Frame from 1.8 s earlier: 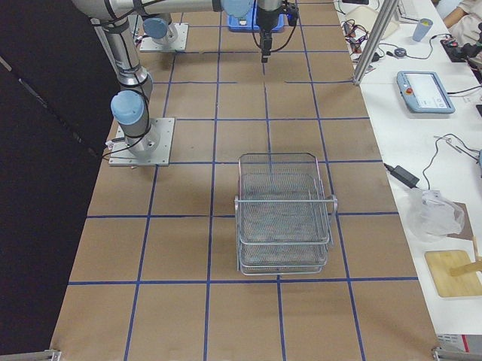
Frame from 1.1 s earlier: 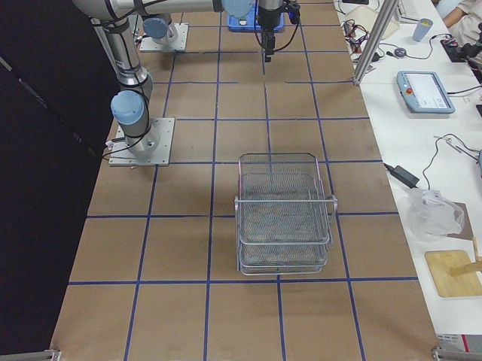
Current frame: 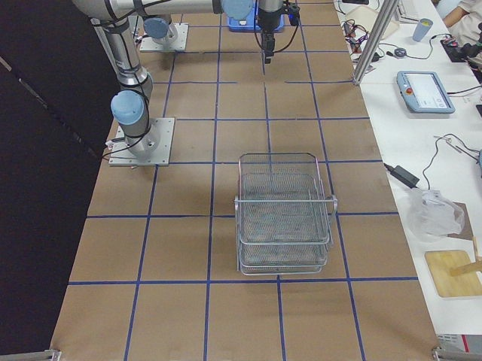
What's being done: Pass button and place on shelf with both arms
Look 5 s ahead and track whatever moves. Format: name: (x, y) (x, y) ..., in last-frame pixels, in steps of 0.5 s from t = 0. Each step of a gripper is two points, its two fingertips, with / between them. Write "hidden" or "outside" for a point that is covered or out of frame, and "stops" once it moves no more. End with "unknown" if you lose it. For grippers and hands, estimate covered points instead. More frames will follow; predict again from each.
robot's left gripper: outside outside outside outside outside (255, 4)/(270, 4) (254, 11)/(268, 11) (252, 14)/(266, 15) (251, 16)/(265, 17) (251, 18)/(264, 19) (253, 20)/(261, 20)

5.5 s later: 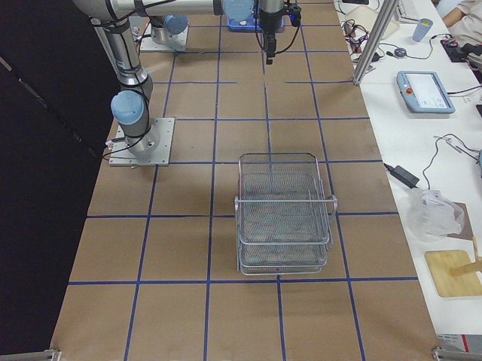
robot's left gripper: (253, 19)/(259, 20) (255, 12)/(262, 13) (263, 9)/(270, 9) (264, 17)/(272, 17) (261, 30)/(270, 30) (258, 41)/(267, 40) (255, 46)/(263, 46) stops
robot's right gripper: (266, 49)/(269, 63) (266, 49)/(268, 63) (266, 49)/(268, 63) (266, 49)/(269, 64) (265, 49)/(269, 63) (263, 48)/(271, 63) (264, 46)/(278, 59) (257, 45)/(277, 53) (247, 48)/(269, 53) (246, 46)/(268, 49) (244, 44)/(266, 46)

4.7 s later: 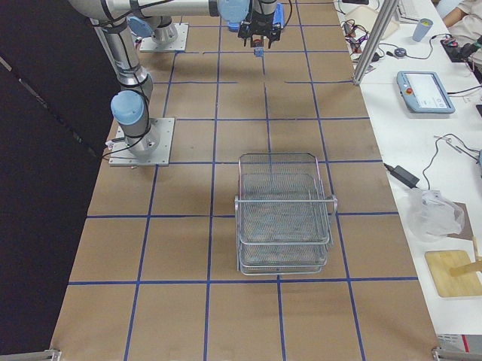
red and blue push button: (258, 49) (258, 49) (258, 49) (258, 49) (258, 49) (258, 48) (258, 49) (259, 50) (266, 70) (274, 106) (275, 144)
robot's left gripper: (252, 47)/(261, 47) (252, 47)/(261, 46) (252, 47)/(261, 46) (252, 46)/(261, 46) (251, 46)/(260, 46) (251, 46)/(260, 45) (251, 44)/(260, 43) (247, 41)/(268, 38) (258, 34)/(278, 30) (260, 13)/(276, 14) outside
robot's right gripper: (246, 45)/(268, 47) (243, 45)/(265, 47) (243, 46)/(265, 47) (245, 48)/(266, 49) (246, 50)/(265, 51) (251, 51)/(261, 52) (252, 51)/(261, 51) (252, 51)/(262, 52) (259, 65)/(269, 66) (272, 112)/(282, 114) (277, 160)/(288, 162)

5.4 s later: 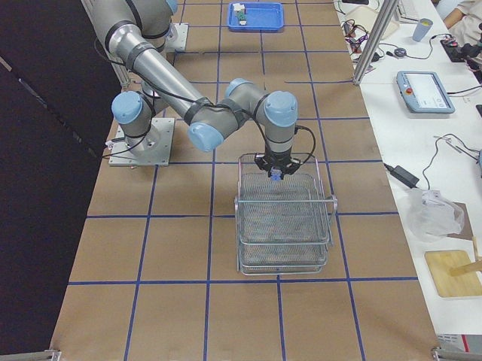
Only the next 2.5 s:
red and blue push button: (276, 173) (271, 178) (267, 180) stops
robot's right gripper: (269, 178)/(280, 180) (260, 168)/(286, 174) (263, 107)/(287, 114) (260, 55)/(277, 66) (256, 40)/(263, 55) (256, 46)/(261, 60)

